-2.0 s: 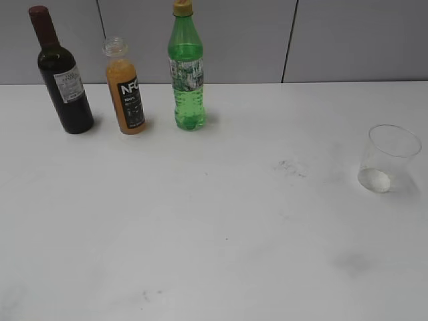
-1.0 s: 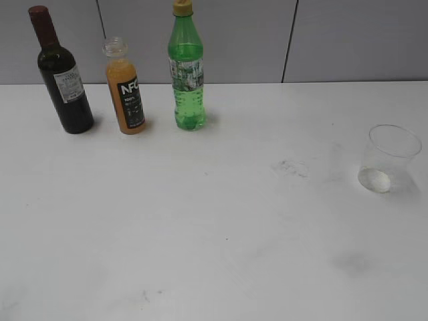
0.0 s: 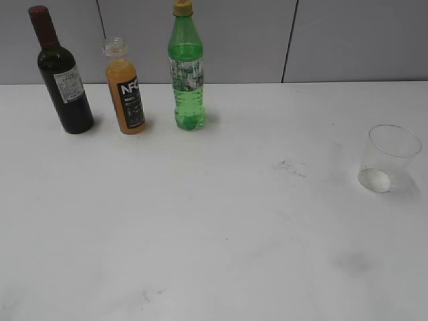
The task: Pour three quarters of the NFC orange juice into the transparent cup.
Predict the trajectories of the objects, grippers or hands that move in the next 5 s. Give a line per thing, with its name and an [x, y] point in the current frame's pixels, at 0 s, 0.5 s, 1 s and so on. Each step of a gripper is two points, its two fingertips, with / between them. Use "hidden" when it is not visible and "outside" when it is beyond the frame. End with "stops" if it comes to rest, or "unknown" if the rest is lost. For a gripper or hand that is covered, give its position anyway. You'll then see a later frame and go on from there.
robot's right gripper: outside outside outside outside [406, 176]/outside [374, 217]/[418, 213] [367, 182]/[412, 179] [364, 179]/[406, 180] [358, 172]/[399, 174] [355, 157]/[395, 158] [352, 169]/[392, 170]

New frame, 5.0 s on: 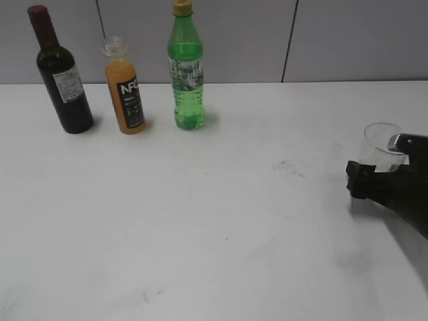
transparent cup: [380, 157] [380, 157] [379, 153] [326, 141] [277, 145] [231, 163] [185, 180] [154, 197] [157, 195] [161, 190] [161, 189]
robot's right gripper: [353, 168]/[392, 169] [354, 168]/[391, 170] [353, 165]/[384, 166] [308, 163]/[333, 150] [243, 148]/[257, 122] [172, 171]/[182, 143] [161, 213]/[164, 182] [153, 232]/[154, 199] [152, 233]/[154, 195] [183, 221]/[185, 186] [222, 183]/[228, 151]

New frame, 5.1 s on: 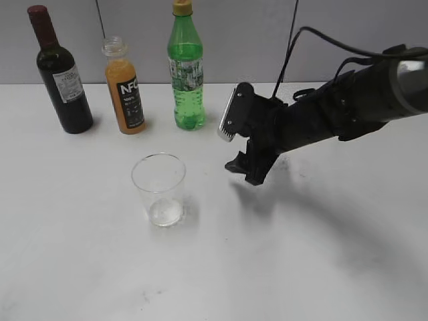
robot's right gripper: [231, 166]/[239, 134] [326, 66]/[350, 31] [412, 76]/outside [425, 67]/outside outside outside outside stops

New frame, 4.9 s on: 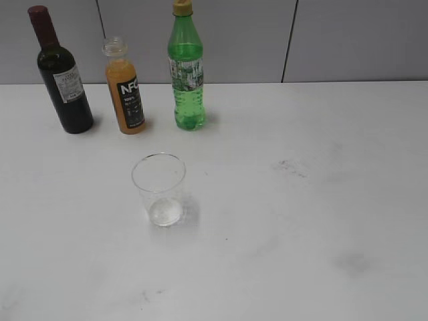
robot's left gripper: outside outside outside outside outside outside/[4, 62] [42, 76]/[80, 82] [82, 83]/[119, 93] [106, 93]/[138, 102] [115, 90]/[146, 99] [121, 89]/[142, 95]

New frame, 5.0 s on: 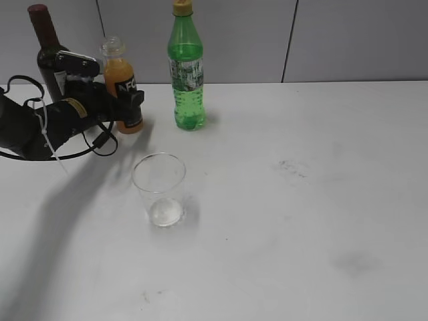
NFC orange juice bottle: [122, 88] [104, 111] [87, 134] [72, 153] [69, 155] [67, 157] [60, 155] [68, 146] [71, 140] [75, 139] [78, 136]
robot's left gripper: [121, 89]/[142, 95] [114, 90]/[136, 97] [88, 106]/[113, 115] [65, 147]/[92, 160] [63, 150]/[89, 167] [59, 151]/[84, 171] [51, 151]/[75, 174] [70, 139]/[88, 167] [72, 129]/[88, 159] [80, 133]/[94, 164] [81, 127]/[92, 160]

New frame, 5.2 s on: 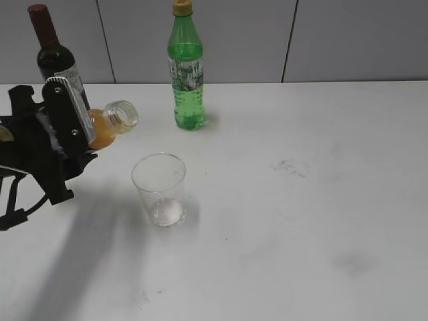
NFC orange juice bottle: [78, 133] [81, 128] [85, 123] [90, 121] [93, 119] [93, 117] [91, 114] [91, 110] [90, 107] stops
robot's left gripper: [80, 123]/[92, 155] [89, 112]/[97, 145] [89, 106]/[93, 139] [93, 102]/[96, 135] [98, 98]/[100, 130] [98, 95]/[99, 128] [94, 93]/[94, 125] [92, 87]/[91, 119] [91, 84]/[90, 116] stops

